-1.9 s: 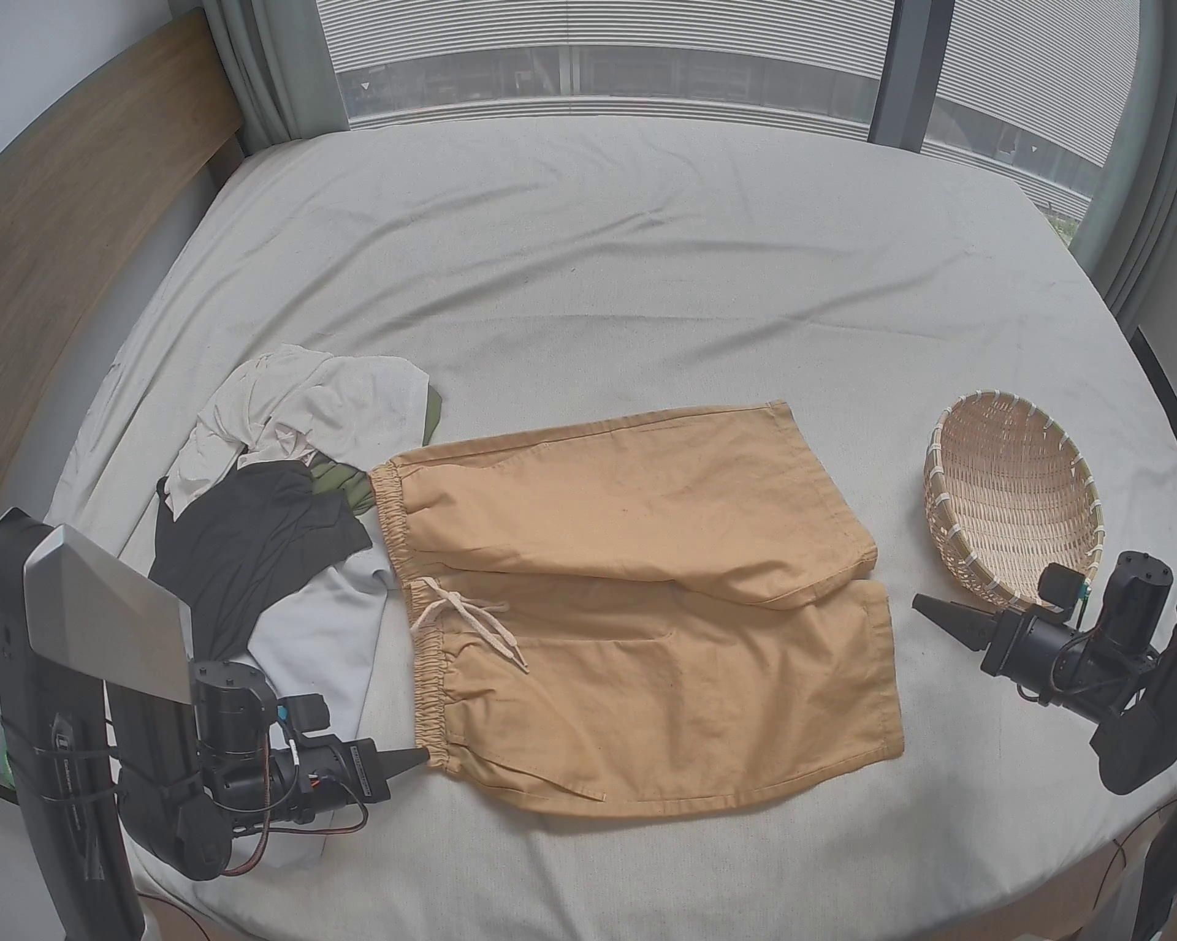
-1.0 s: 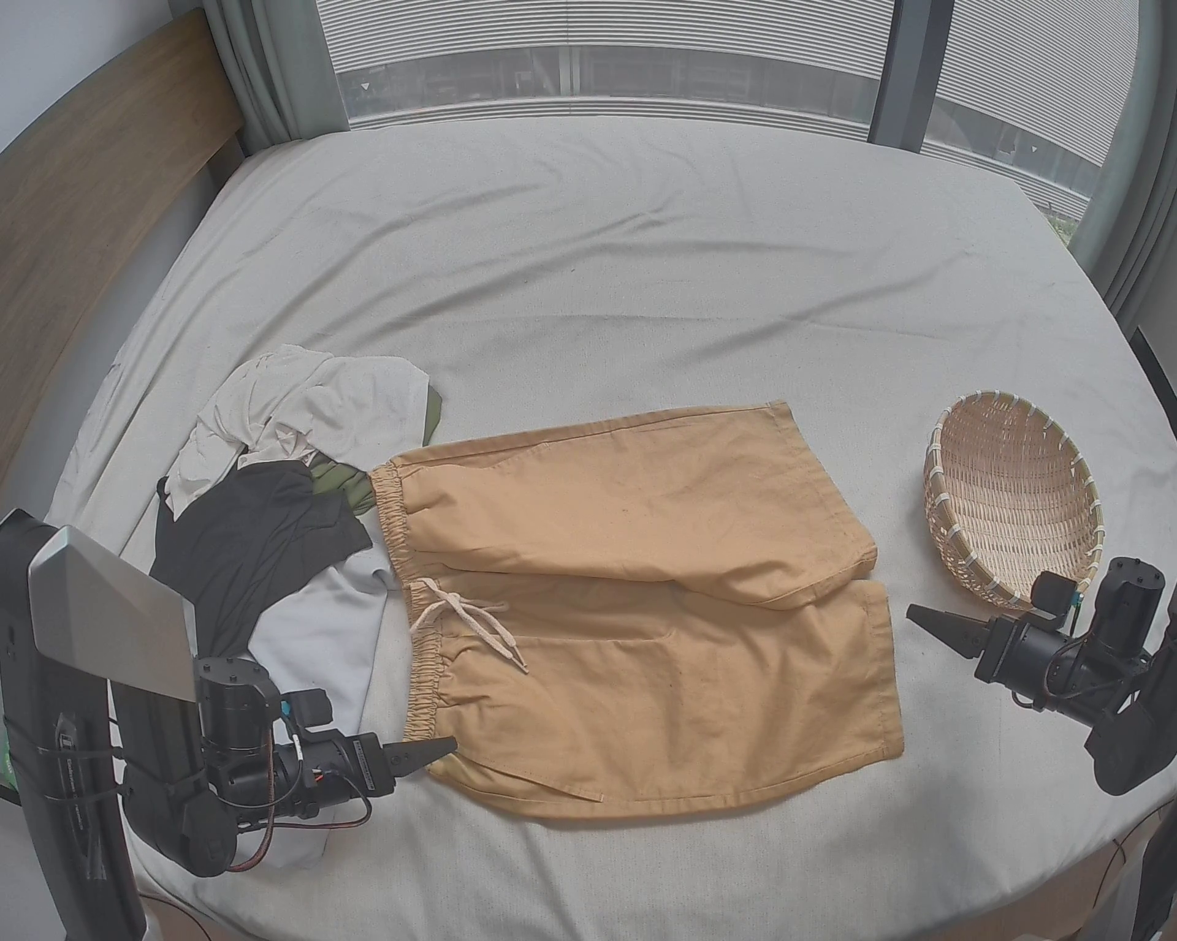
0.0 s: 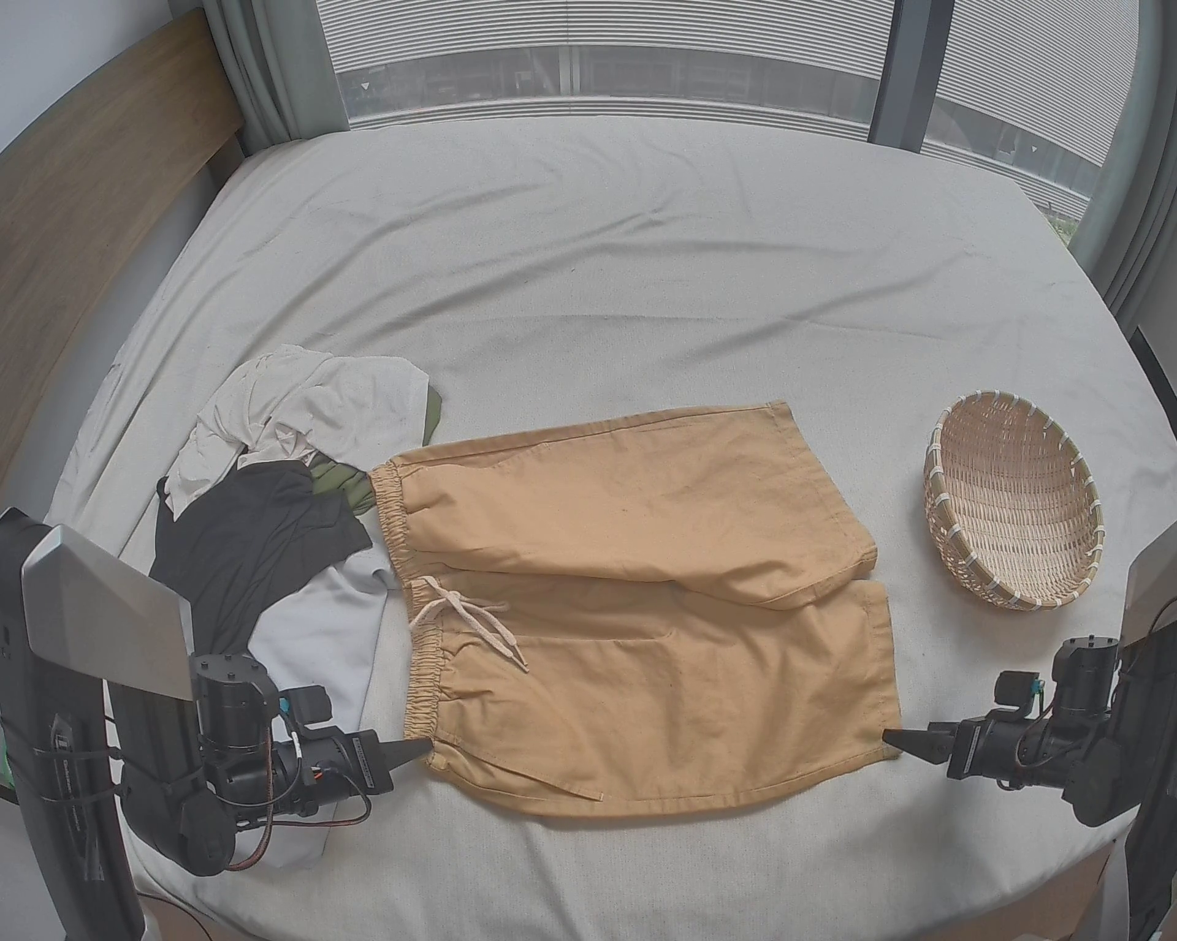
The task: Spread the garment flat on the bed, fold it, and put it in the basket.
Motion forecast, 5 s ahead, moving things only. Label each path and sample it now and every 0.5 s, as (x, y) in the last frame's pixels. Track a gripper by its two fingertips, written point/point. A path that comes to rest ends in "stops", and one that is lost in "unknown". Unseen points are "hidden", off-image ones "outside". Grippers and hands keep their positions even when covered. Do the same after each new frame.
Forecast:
tan drawstring shorts: (642, 610) (642, 610) (642, 610) (641, 614) (636, 623) (636, 632) (636, 641) (636, 658) (636, 660) (632, 636) (630, 607)
robot's left gripper: (424, 744)/(429, 743) (425, 743)/(430, 743) (424, 743)/(428, 743) (408, 762)/(413, 761) (389, 754)/(394, 754) (385, 797)/(390, 797) (375, 796)/(379, 795) (366, 827)/(370, 828) (365, 816)/(369, 817) (355, 754)/(358, 755) (354, 721)/(357, 722)
robot's right gripper: (885, 734)/(930, 728) (863, 757)/(908, 749) (881, 746)/(883, 745) (884, 745)/(887, 745) (873, 786)/(876, 785) (882, 789)/(885, 788) (888, 813)/(891, 812) (893, 825)/(896, 824) (896, 821)/(899, 819) (911, 733)/(913, 732) (918, 611)/(920, 611)

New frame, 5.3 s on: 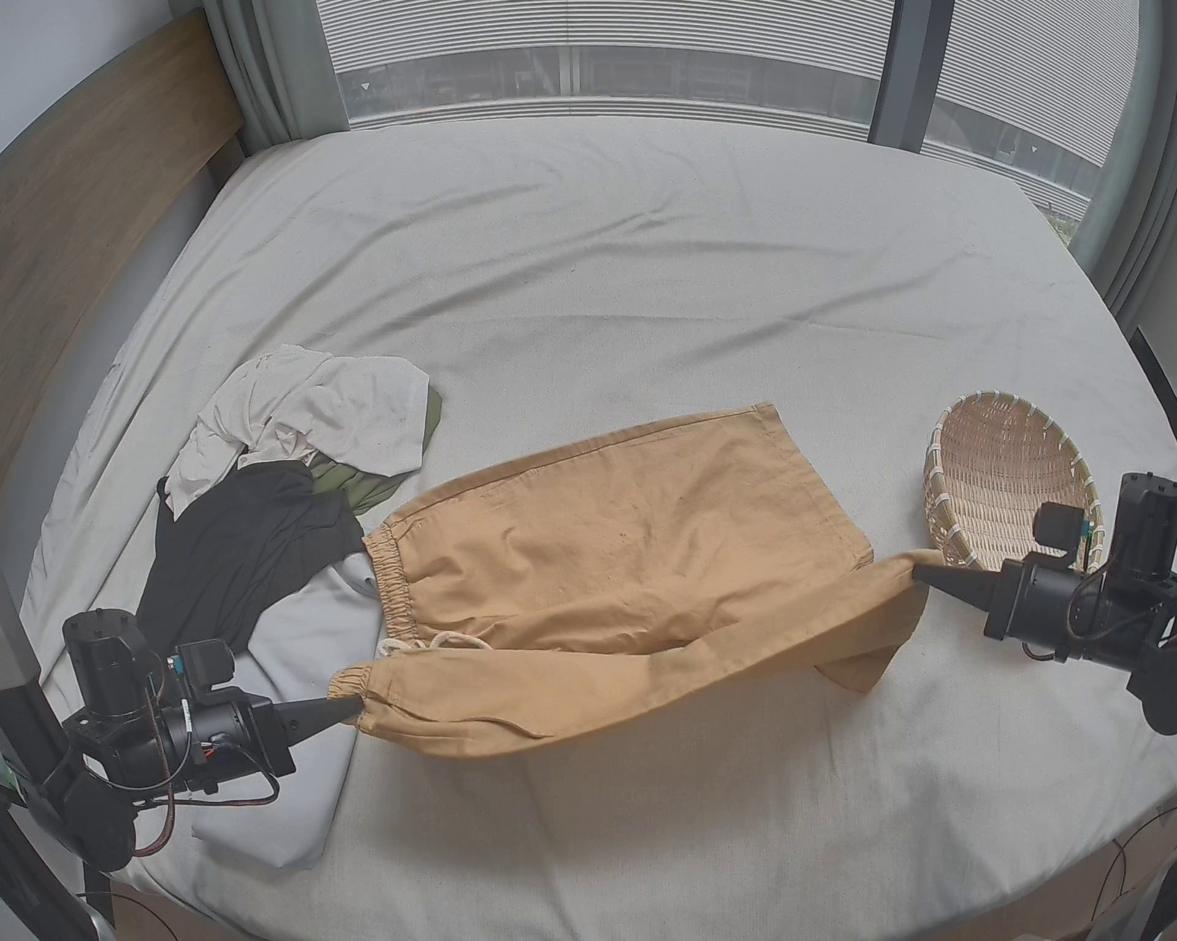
tan drawstring shorts: (631, 588) (643, 568) (645, 560) (647, 553) (645, 550) (641, 545) (637, 539) (631, 540) (623, 546) stops
robot's left gripper: (352, 696)/(356, 697) (350, 653)/(353, 653) (353, 629)/(356, 627) (351, 614)/(354, 612) (353, 603)/(356, 601) (350, 573)/(353, 571) (356, 553)/(359, 550) (357, 549)/(363, 543) (337, 557)/(374, 513) (344, 564)/(372, 530) (342, 601)/(377, 595)
robot's right gripper: (919, 555)/(921, 555) (906, 496)/(908, 496) (896, 434)/(898, 435) (885, 398)/(887, 399) (866, 400)/(868, 402) (846, 383)/(849, 385) (816, 363)/(819, 365) (792, 353)/(815, 362) (779, 348)/(832, 370) (804, 418)/(857, 441) (872, 488)/(917, 503)

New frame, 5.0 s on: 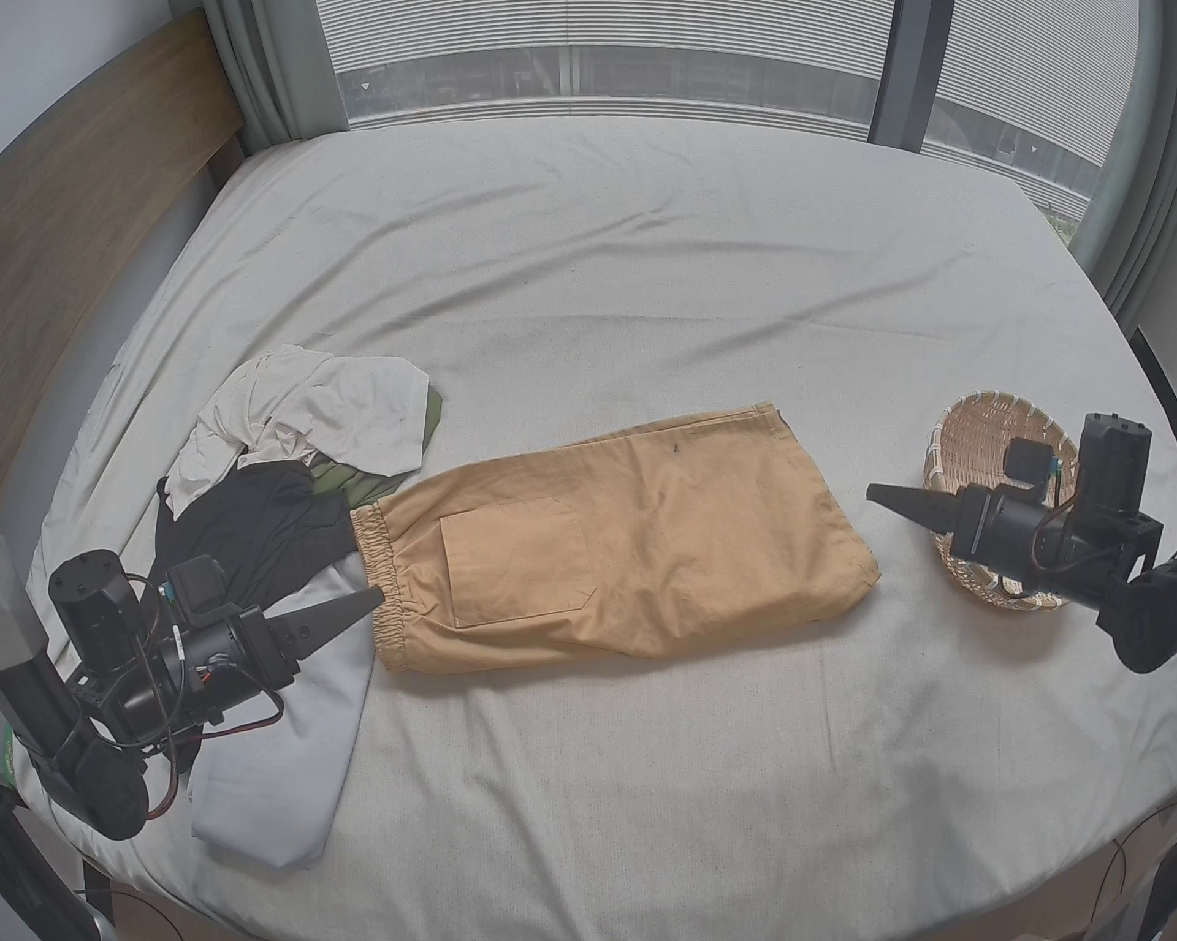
tan drawstring shorts: (623, 546) (623, 546) (623, 546) (623, 546) (623, 546) (622, 547) (620, 564) (640, 590) (666, 618) (685, 638) (688, 640)
robot's left gripper: (342, 604)/(378, 599) (350, 624)/(389, 623) (348, 624)/(388, 622) (347, 624)/(386, 621) (346, 622)/(385, 619) (346, 622)/(385, 619) (347, 622)/(386, 619) (348, 623)/(387, 620) (358, 642)/(398, 638) (363, 652)/(404, 648) (364, 654)/(405, 649)
robot's right gripper: (871, 497)/(916, 511) (846, 575)/(892, 596) (823, 562)/(864, 588) (804, 558)/(843, 587) (780, 543)/(812, 573) (792, 568)/(793, 569) (795, 619)/(797, 620) (826, 661)/(828, 661) (865, 689)/(868, 689) (859, 701)/(888, 700) (902, 640)/(951, 648)

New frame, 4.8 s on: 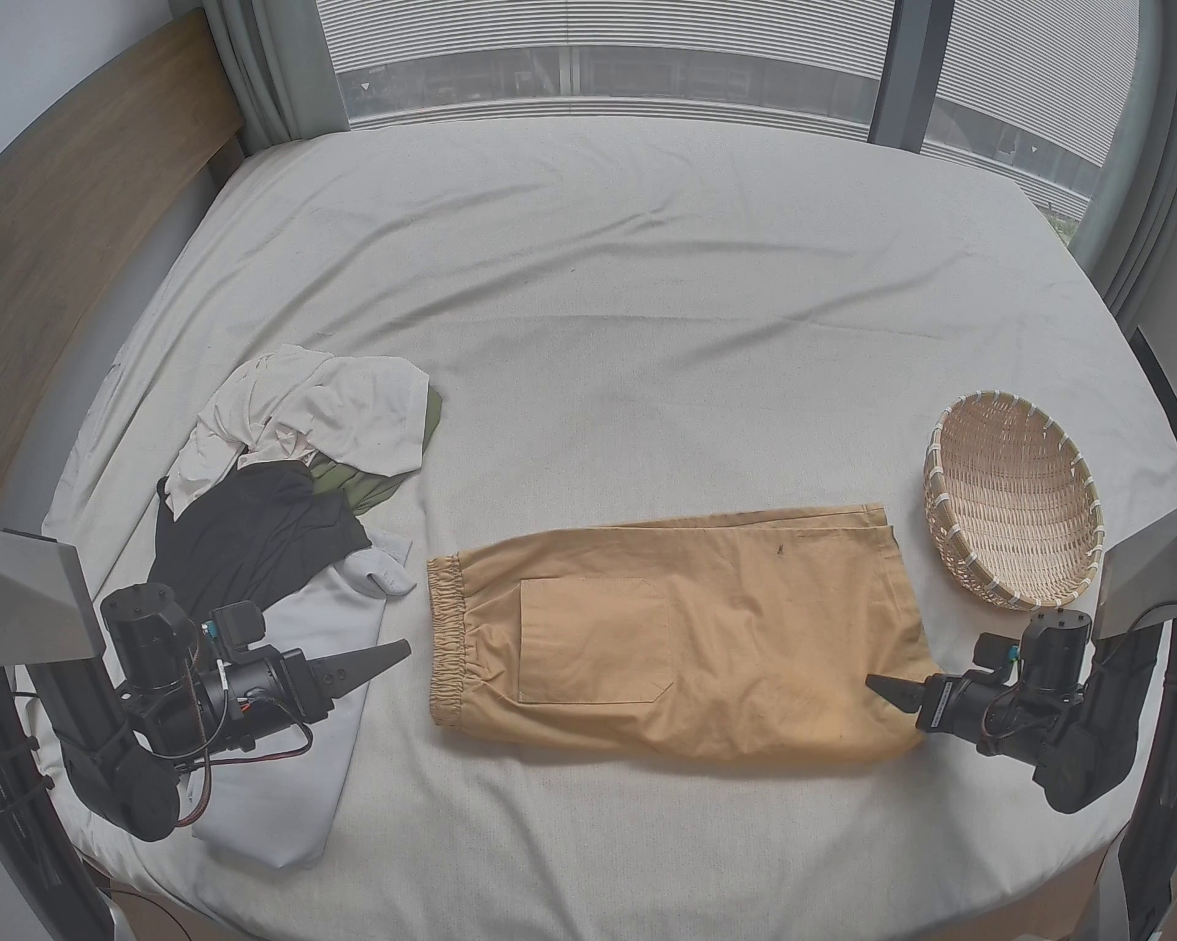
tan drawstring shorts: (688, 640) (688, 640) (688, 640) (688, 640) (688, 640) (688, 640) (677, 643) (644, 649) (607, 656) (569, 662) (568, 667)
robot's left gripper: (363, 653)/(405, 648) (372, 666)/(414, 660) (408, 695)/(456, 688) (443, 685)/(492, 679) (472, 677)/(519, 667) (477, 673)/(513, 663) (469, 672)/(477, 670) (423, 668)/(431, 665) (381, 673)/(389, 670) (335, 681)/(342, 678) (356, 668)/(362, 665)
robot's right gripper: (879, 669)/(931, 675) (917, 592)/(962, 595) (893, 526)/(937, 521) (900, 512)/(941, 510) (900, 513)/(940, 511) (899, 516)/(939, 513) (897, 519)/(937, 517) (893, 525)/(934, 522) (886, 536)/(928, 534) stops

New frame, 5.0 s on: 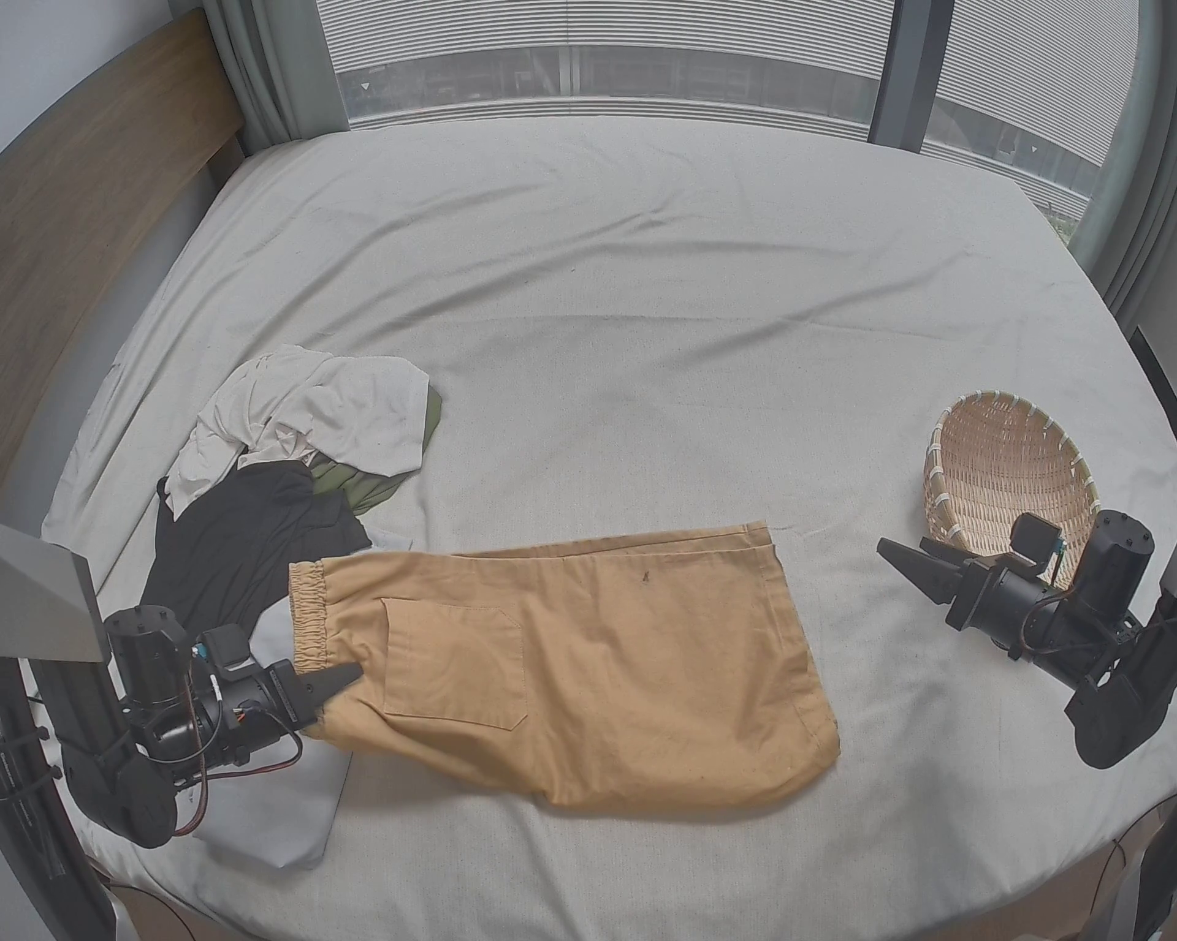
tan drawstring shorts: (568, 667) (594, 665) (627, 658) (660, 658) (682, 661) (691, 666) (693, 670) stops
robot's left gripper: (356, 668)/(362, 665) (433, 637)/(441, 635) (503, 615)/(512, 614) (583, 613)/(592, 613) (670, 639)/(680, 639) (730, 652)/(740, 653) (731, 662)/(743, 662) (705, 664)/(772, 669) (645, 640)/(715, 647) (489, 564)/(543, 561) (356, 596)/(391, 614)
robot's right gripper: (884, 539)/(926, 537) (887, 535)/(928, 534) (888, 533)/(929, 531) (888, 530)/(930, 528) (894, 516)/(935, 516) (896, 513)/(937, 512) (898, 509)/(939, 508) (897, 511)/(938, 510) (894, 517)/(934, 516) (886, 536)/(928, 532) (853, 636)/(897, 626)

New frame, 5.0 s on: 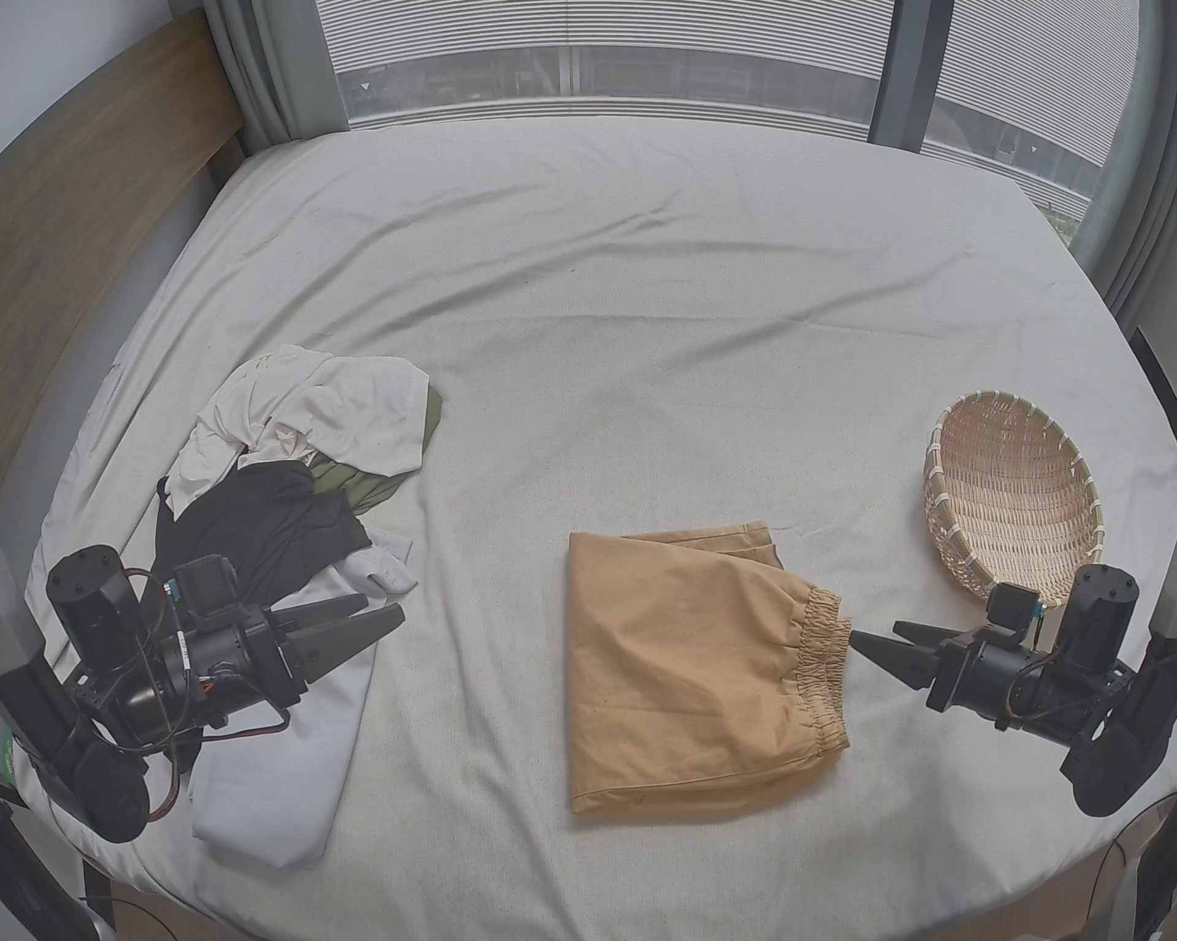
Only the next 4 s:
tan drawstring shorts: (701, 671) (701, 671) (701, 671) (701, 671) (702, 671) (702, 671) (700, 666) (705, 649) (715, 636)
robot's left gripper: (356, 596)/(391, 614) (344, 621)/(389, 652) (348, 636)/(393, 665) (345, 640)/(390, 667) (344, 638)/(389, 666) (345, 638)/(390, 666) (346, 640)/(391, 668) (348, 641)/(395, 680) (344, 630)/(397, 692)
robot's right gripper: (853, 636)/(897, 626) (822, 709)/(870, 697) (805, 744)/(854, 731) (786, 749)/(836, 735) (761, 746)/(811, 731) (783, 737)/(791, 735) (769, 718)/(778, 713) (770, 664)/(780, 655) (791, 611)/(800, 601)

